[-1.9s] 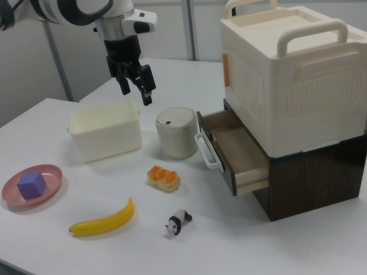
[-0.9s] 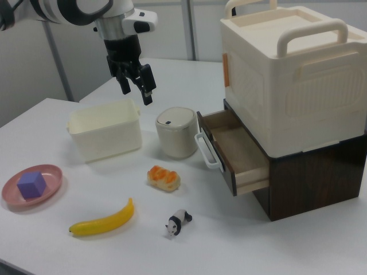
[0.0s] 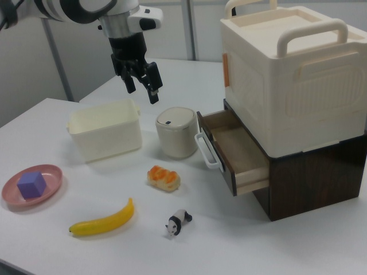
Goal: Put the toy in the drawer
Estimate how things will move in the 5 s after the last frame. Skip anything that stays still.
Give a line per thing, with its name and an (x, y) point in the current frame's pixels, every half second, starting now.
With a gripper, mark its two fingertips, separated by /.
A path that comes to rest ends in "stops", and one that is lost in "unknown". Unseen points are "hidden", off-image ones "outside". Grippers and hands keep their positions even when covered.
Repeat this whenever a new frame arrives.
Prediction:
panda toy: (179, 222) (179, 222) (179, 222) (179, 222) (179, 222) (179, 222) (179, 222) (179, 222) (182, 222) (185, 221) (183, 195)
gripper: (155, 102)/(134, 93) (155, 103)/(134, 93) (153, 109)/(131, 102) (164, 143)/(140, 141) (184, 173)/(159, 177) (190, 196)/(164, 201) (190, 207)/(165, 212) (192, 216)/(167, 221) (193, 225)/(172, 231) (188, 230)/(178, 232) (186, 210)/(177, 213)

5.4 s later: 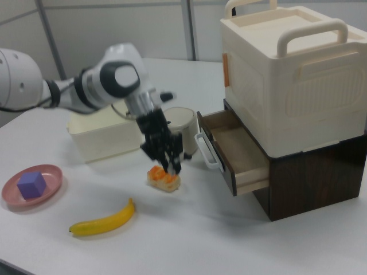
panda toy: (178, 162) (185, 128) (204, 126) (218, 128) (231, 130) (243, 132) (246, 141) (250, 151) (251, 154) stops
dark wooden drawer cabinet: (284, 154) (284, 154) (284, 154) (286, 153) (288, 153) (290, 153) stops
large cream box with handles: (295, 76) (295, 76) (295, 76) (298, 76) (300, 75) (302, 75) stops
gripper: (179, 169)/(170, 170) (184, 138)/(176, 138) (201, 139)/(193, 137) (223, 135)/(216, 132) (230, 138)/(224, 134) (241, 144)/(235, 140) (256, 146)/(239, 135) (257, 144)/(240, 132) (236, 132)/(218, 121) (191, 116)/(173, 109) (167, 109)/(150, 98)

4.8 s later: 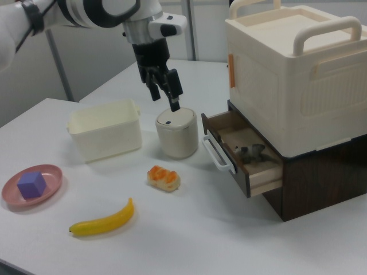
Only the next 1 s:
gripper: (177, 110)/(159, 101) (161, 107)/(144, 96) (152, 105)/(134, 95)

